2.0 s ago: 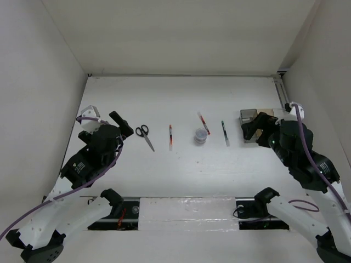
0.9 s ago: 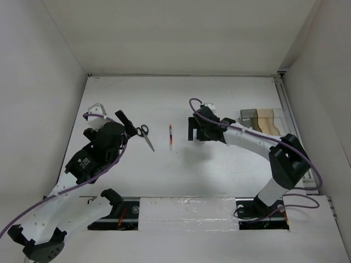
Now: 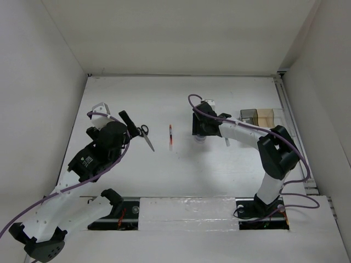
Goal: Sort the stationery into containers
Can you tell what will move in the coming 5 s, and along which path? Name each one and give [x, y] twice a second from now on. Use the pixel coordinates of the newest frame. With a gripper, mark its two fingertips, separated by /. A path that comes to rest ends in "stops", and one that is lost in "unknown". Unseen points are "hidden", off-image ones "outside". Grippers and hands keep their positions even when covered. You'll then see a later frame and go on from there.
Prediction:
small clear jar of paper clips: [200, 135] [200, 135] [209, 118] [252, 109] [272, 110] [267, 115] [264, 119] [263, 121] hidden hidden hidden
green pen: [225, 133] [225, 133] [225, 133] [225, 133] [225, 133] [225, 133] [225, 133] [225, 133] [225, 133] [226, 131] [226, 125]
robot's right gripper: [196, 132]/[207, 132] [195, 131]/[206, 132] [203, 114]/[215, 115] [252, 101]/[263, 107] [272, 103]/[282, 110] [266, 109]/[275, 116] [262, 108]/[276, 119] [236, 95]/[252, 102] [218, 123]/[233, 126] [219, 133]/[230, 134] [224, 133]/[224, 133]

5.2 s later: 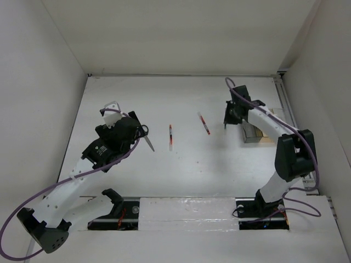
green pen: [226, 122] [256, 106] [253, 110] [251, 115] [252, 121] [250, 124] [247, 127] [246, 128] hidden hidden [247, 127]
red pen: [204, 123] [204, 123] [204, 123] [204, 123] [204, 123] [204, 123] [204, 123] [204, 123] [204, 123] [215, 116] [228, 112]
robot's left gripper: [115, 135]/[137, 126] [114, 135]/[135, 125] [115, 134]/[136, 125] [115, 134]/[137, 125] [117, 133]/[139, 125] [118, 133]/[140, 126] [118, 133]/[140, 125] [118, 133]/[140, 125] [124, 135]/[146, 129] stops
robot's right gripper: [227, 122]/[227, 122] [256, 106]/[256, 106] [270, 103]/[270, 103] [250, 117]/[250, 117] [253, 122]/[253, 122] [249, 123]/[249, 123] [245, 124]/[254, 127] [216, 117]/[228, 118] [198, 122]/[208, 121] [204, 124]/[204, 124] [231, 108]/[231, 108]

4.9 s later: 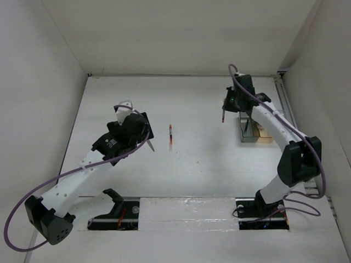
red pen: [224, 110] [248, 122] [250, 124] stops
orange-red pen: [171, 138] [171, 138] [171, 138] [171, 138] [171, 138] [171, 138] [171, 138] [189, 128] [227, 114] [248, 120] [248, 125]
robot's left gripper: [125, 135]/[147, 129] [125, 134]/[147, 128] [126, 134]/[147, 128] [126, 134]/[147, 128] [119, 136]/[140, 128] [117, 137]/[138, 127] [117, 137]/[138, 127] [116, 136]/[137, 127] [118, 135]/[140, 127] [120, 135]/[142, 127] [121, 135]/[143, 128]
robot's right gripper: [224, 108]/[224, 108] [248, 122]/[248, 122] [250, 122]/[250, 122] [238, 117]/[249, 121] [172, 120]/[183, 119] [168, 130]/[176, 129] [168, 138]/[173, 137] [176, 137]/[176, 137] [232, 112]/[232, 112] [249, 118]/[249, 118] [249, 122]/[250, 122]

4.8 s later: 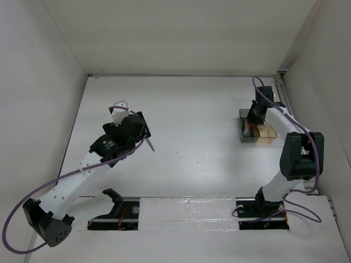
black-handled scissors: [145, 136] [145, 136] [145, 136] [145, 136] [145, 136] [145, 136] [145, 136] [145, 135] [163, 136] [184, 134] [191, 133]
robot's left gripper: [121, 135]/[143, 128] [121, 135]/[143, 128] [120, 136]/[139, 125] [125, 142]/[140, 130] [128, 139]/[141, 128] [125, 138]/[137, 128] [127, 139]/[137, 131] [132, 134]/[133, 134] [148, 131]/[149, 131] [175, 124]/[176, 124] [182, 120]/[183, 120]
robot's right gripper: [250, 122]/[250, 122] [245, 120]/[253, 123] [218, 108]/[237, 112] [184, 131]/[202, 128] [181, 139]/[198, 135] [179, 140]/[195, 136] [178, 141]/[195, 136] [178, 141]/[194, 136] [181, 143]/[195, 137] [193, 131]/[202, 127] [185, 136]/[191, 133]

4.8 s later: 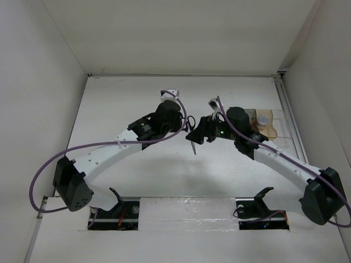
black-handled scissors: [190, 133] [192, 133] [197, 130] [206, 123] [231, 109] [264, 106] [282, 115] [287, 119] [291, 118] [287, 117] [285, 119]
robot's left gripper: [181, 122]/[181, 122] [184, 119]/[184, 119] [184, 121]/[185, 121] [180, 122]/[187, 123] [139, 123]/[161, 119] [128, 134]/[150, 130] [127, 133]/[149, 129] [128, 133]/[150, 129] stops
robot's right gripper: [186, 137]/[194, 133] [185, 134]/[190, 131] [187, 132]/[190, 130] [188, 130]/[188, 130] [231, 98]/[233, 98] [264, 92]/[265, 92] [278, 111]/[279, 112] [285, 116]/[287, 117] [292, 114]/[293, 114] [290, 111]/[291, 112] [286, 113]/[287, 113]

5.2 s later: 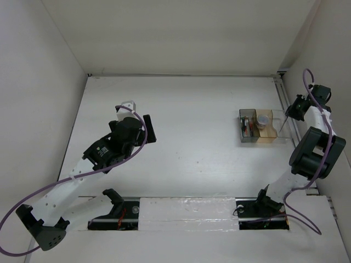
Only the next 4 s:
black-handled scissors: [285, 119] [284, 122] [284, 123] [282, 124] [277, 123] stops
robot's left gripper: [130, 134]/[152, 130] [130, 133]/[152, 131] [131, 133]/[153, 130] [131, 133]/[153, 131] [131, 134]/[153, 131] [128, 133]/[150, 130] [100, 124]/[124, 113] [65, 143]/[84, 127] [66, 142]/[86, 127]
robot's right gripper: [286, 113]/[288, 114] [285, 116]/[286, 116] [284, 118]/[285, 118] [280, 119]/[284, 121] [275, 114]/[290, 122] [282, 85]/[297, 96] [272, 107]/[293, 113] [265, 134]/[285, 136] [266, 135]/[286, 137]

